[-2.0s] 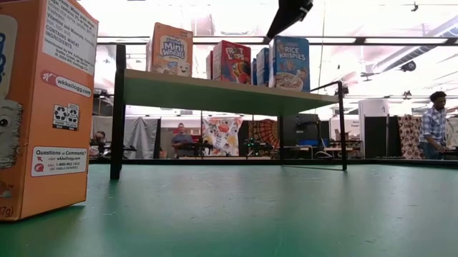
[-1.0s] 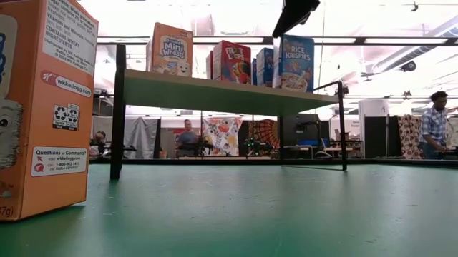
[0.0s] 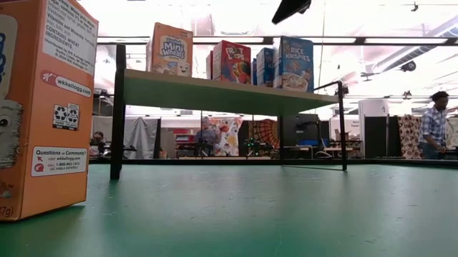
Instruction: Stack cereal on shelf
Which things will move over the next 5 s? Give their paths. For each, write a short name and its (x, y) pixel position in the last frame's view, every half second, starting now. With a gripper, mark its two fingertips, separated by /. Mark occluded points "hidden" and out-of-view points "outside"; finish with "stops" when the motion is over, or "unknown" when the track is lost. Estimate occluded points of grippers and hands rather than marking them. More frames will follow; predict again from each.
orange Mini Wheats box: (36, 106) (36, 106) (36, 106) (36, 106) (36, 106) (36, 106) (36, 105) (38, 105) (40, 101) (39, 94) (57, 50)
robot's left gripper: outside outside outside outside outside (58, 12)/outside (49, 22)/outside (51, 45)/outside (44, 46)/outside (40, 37)/outside outside
robot's right gripper: (273, 24)/(273, 24) (276, 11)/(276, 11) (272, 19)/(272, 19) outside outside outside outside stops

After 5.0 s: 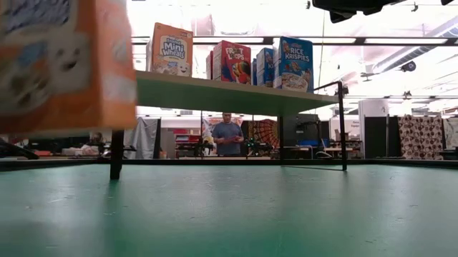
orange Mini Wheats box: (57, 50) (160, 17) (198, 14) (196, 27) (189, 32) (189, 35) (189, 38) stops
robot's left gripper: outside outside outside (189, 6)/outside (185, 13)/(189, 5) (187, 18)/(190, 11) (187, 20)/(192, 11) (188, 20)/(192, 11) (188, 19)/(191, 10) (189, 20)/(193, 11) (188, 16)/(191, 6)

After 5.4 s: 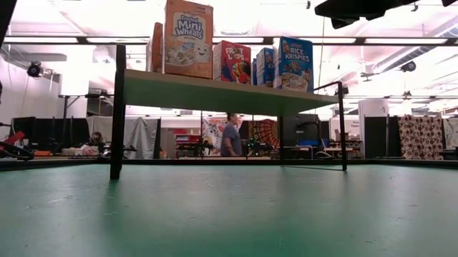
robot's left gripper: outside outside outside (149, 2)/(142, 0) (146, 15)/(145, 15) (151, 19)/(151, 19) (159, 25)/(159, 25) stops
robot's right gripper: (316, 8)/(316, 8) (315, 4)/(315, 5) outside outside outside (228, 24)/(228, 24) (216, 35)/(216, 35) (212, 39)/(212, 39) (210, 35)/(210, 35) (217, 34)/(217, 34) (207, 32)/(207, 32)

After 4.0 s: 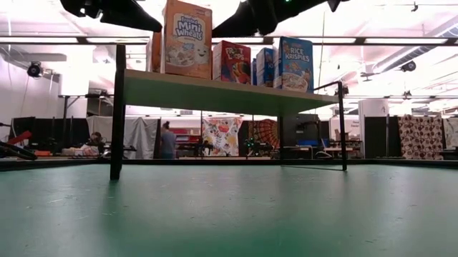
robot's left gripper: (161, 27)/(161, 27) (161, 27)/(161, 27) (160, 27)/(160, 27) (158, 24)/(158, 24) (155, 28)/(155, 28) (145, 13)/(145, 12) (146, 14)/(146, 14) (147, 17)/(147, 17) (147, 17)/(147, 17) (147, 17)/(147, 17) (144, 0)/(144, 0)
robot's right gripper: (210, 35)/(210, 35) (217, 34)/(217, 34) (207, 32)/(207, 32) (207, 33)/(207, 33) (207, 33)/(207, 33) (204, 35)/(204, 35) (212, 33)/(212, 33) (206, 12)/(206, 12) (200, 25)/(200, 25) (202, 20)/(202, 20) outside

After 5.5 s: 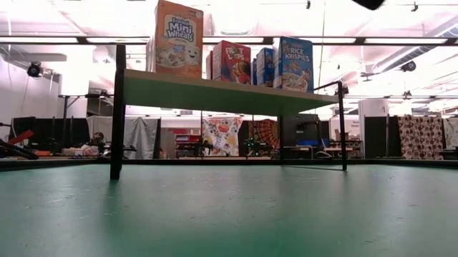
red Froot Loops box: hidden hidden hidden hidden hidden (409, 49) (280, 19) (246, 14) (254, 32) (252, 40) (250, 47)
robot's right gripper: outside outside outside outside outside outside/(417, 6) outside outside (263, 9)/(257, 13) (260, 20)/(254, 24) (257, 27)/(251, 31)

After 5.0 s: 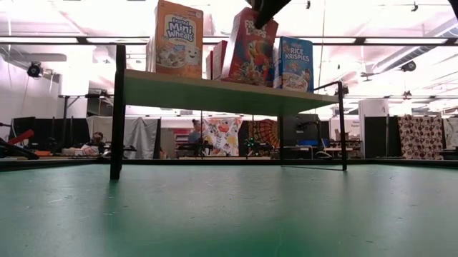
red Froot Loops box: (250, 47) (251, 51) (251, 55) (250, 56) (250, 56) (250, 56) (248, 56) (247, 56) stops
robot's right gripper: (257, 27)/(251, 31) (257, 31)/(250, 35) (253, 20)/(244, 25) outside/(261, 3) (271, 20)/(270, 20) (268, 34)/(268, 35) (266, 39)/(266, 39) (262, 40)/(262, 40) (259, 39)/(259, 39) (256, 38)/(256, 38) (245, 27)/(245, 27)

